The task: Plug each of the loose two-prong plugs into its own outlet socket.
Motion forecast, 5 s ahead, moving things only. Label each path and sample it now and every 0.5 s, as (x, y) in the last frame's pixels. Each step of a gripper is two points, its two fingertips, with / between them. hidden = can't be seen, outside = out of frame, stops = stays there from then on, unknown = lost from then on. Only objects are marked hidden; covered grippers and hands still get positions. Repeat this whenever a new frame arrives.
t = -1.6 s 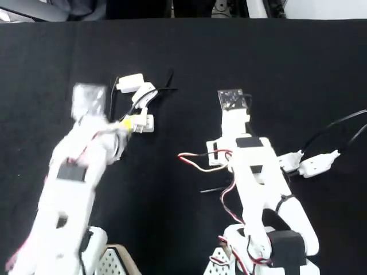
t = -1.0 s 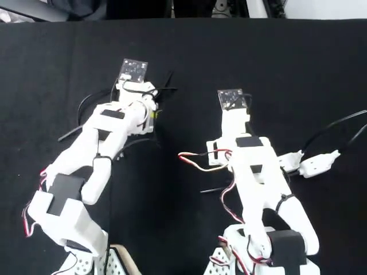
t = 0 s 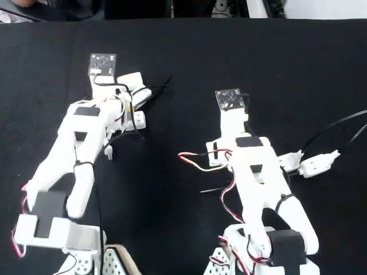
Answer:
white outlet socket with black cord: (131, 121) (131, 121) (131, 121) (131, 121) (131, 121) (131, 121) (131, 121) (131, 121) (130, 119) (129, 116) (128, 113)
white two-prong plug with black cord: (108, 148) (107, 148) (107, 148) (106, 148) hidden (93, 142) hidden (91, 140) hidden hidden hidden
white two-prong plug with black cord: (123, 122) hidden hidden (100, 130) hidden (95, 127) hidden hidden hidden hidden hidden
left gripper: (107, 117)/(120, 118) (103, 117)/(116, 117) (96, 116)/(107, 116) (87, 114)/(99, 116) (92, 134)/(105, 140) (66, 137)/(80, 138) (90, 123)/(103, 129) (111, 116)/(120, 129) (115, 113)/(123, 127) (116, 110)/(124, 125) (116, 108)/(125, 123)

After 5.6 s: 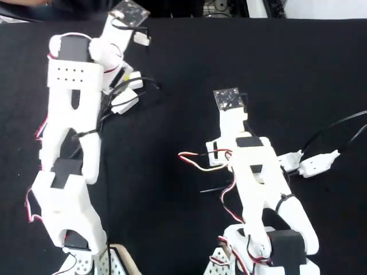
left gripper: (105, 87)/(115, 97) (94, 109)/(105, 120) (92, 165)/(102, 178) (100, 191)/(110, 205) (104, 189)/(114, 202) (95, 179)/(111, 186) (63, 185)/(80, 186) (57, 191)/(68, 191) (58, 193)/(67, 193) (44, 180)/(54, 179) (24, 162)/(34, 159)
right gripper: (228, 150)/(239, 149) (228, 150)/(239, 149) (228, 150)/(239, 149) (228, 150)/(239, 149) (228, 150)/(239, 149) (228, 150)/(239, 149) (192, 135)/(203, 130) (136, 124)/(146, 118) (105, 122)/(115, 115) (100, 125)/(111, 118) (99, 129)/(110, 123)

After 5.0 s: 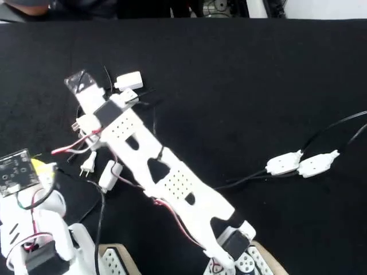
white outlet socket with black cord: (124, 100) (124, 101) (124, 101) (124, 101) (124, 102) hidden (131, 95) stops
white two-prong plug with black cord: (88, 164) hidden hidden hidden (88, 164) hidden (224, 170) (213, 185) (205, 195) stops
white two-prong plug with black cord: (83, 120) (83, 120) (83, 120) (83, 120) hidden (78, 108) stops
white two-prong plug with black cord: (88, 127) (88, 127) (88, 127) (88, 127) (86, 124) (79, 118) stops
left gripper: (24, 162)/(34, 159) (16, 166)/(24, 162) (8, 171)/(13, 164) (0, 175)/(2, 167) (0, 175)/(3, 169) (8, 175)/(14, 169) (48, 170)/(60, 166) (68, 173)/(83, 173) (71, 178)/(87, 179) stops
right gripper: (99, 129)/(110, 123) (94, 140)/(106, 133) (90, 150)/(102, 144) (85, 160)/(98, 155) (94, 150)/(101, 147) (130, 120)/(137, 117) (193, 154)/(199, 150) (205, 180)/(215, 174) (198, 186)/(211, 179) (199, 191)/(211, 184) (200, 194)/(211, 187)

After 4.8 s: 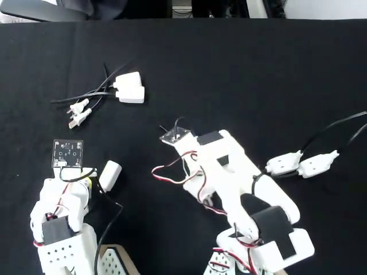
white two-prong plug with black cord: (205, 195) (207, 194) (206, 195) (205, 196) (206, 198) (208, 194) (174, 160) (146, 142) (145, 164) (148, 173) (148, 171)
left gripper: (71, 178)/(87, 179) (71, 178)/(87, 179) (71, 178)/(87, 179) (71, 178)/(87, 179) (71, 178)/(87, 179) (71, 178)/(87, 179) (81, 175)/(97, 179) (102, 147)/(120, 148) (113, 142)/(129, 143) (128, 145)/(144, 149) (130, 149)/(144, 154)
right gripper: (200, 194)/(212, 187) (201, 193)/(211, 187) (201, 193)/(209, 188) (200, 194)/(208, 190) (201, 196)/(208, 191) (203, 193)/(210, 188) (171, 163)/(178, 158) (140, 142)/(149, 136) (138, 164)/(146, 158) (141, 171)/(149, 165) (140, 169)/(148, 162)

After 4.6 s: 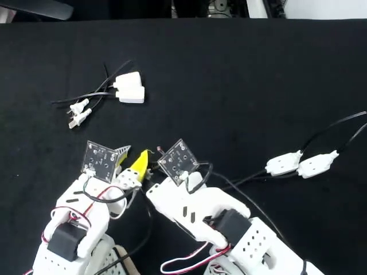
white two-prong plug with black cord: (149, 174) (148, 170) (147, 166) (146, 163) (150, 162) hidden hidden hidden hidden hidden hidden
left gripper: (130, 146)/(147, 150) (130, 149)/(144, 155) (129, 152)/(140, 160) (128, 154)/(137, 163) (120, 151)/(137, 153) (113, 157)/(130, 160) (106, 165)/(122, 170) (99, 174)/(115, 180) (100, 167)/(115, 174) (106, 158)/(119, 165) (114, 152)/(126, 162)
right gripper: (142, 172)/(150, 165) (140, 168)/(148, 161) (138, 165)/(146, 158) (137, 161)/(145, 155) (140, 161)/(148, 154) (157, 156)/(165, 150) (177, 149)/(184, 145) (197, 143)/(204, 140) (199, 142)/(206, 139) (212, 136)/(219, 134) (227, 133)/(234, 132)

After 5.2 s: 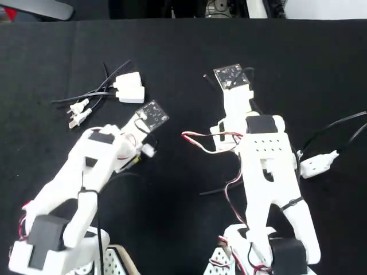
white outlet socket with black cord: hidden hidden (142, 164) hidden (150, 172) (148, 172) (148, 172) (147, 173) (147, 174) (146, 176) (145, 179)
left gripper: (117, 150)/(128, 160) (122, 162)/(132, 172) (116, 158)/(129, 169) (130, 176)/(143, 187) (123, 174)/(137, 186) (78, 160)/(95, 158) (70, 166)/(87, 164) stops
right gripper: (233, 132)/(240, 131) (233, 132)/(240, 131) (231, 133)/(237, 132) (231, 133)/(237, 132) (230, 133)/(237, 132) (183, 148)/(189, 143) (155, 151)/(161, 146) (156, 156)/(162, 151) (157, 161)/(163, 155) (157, 163)/(163, 158) (154, 166)/(160, 161)

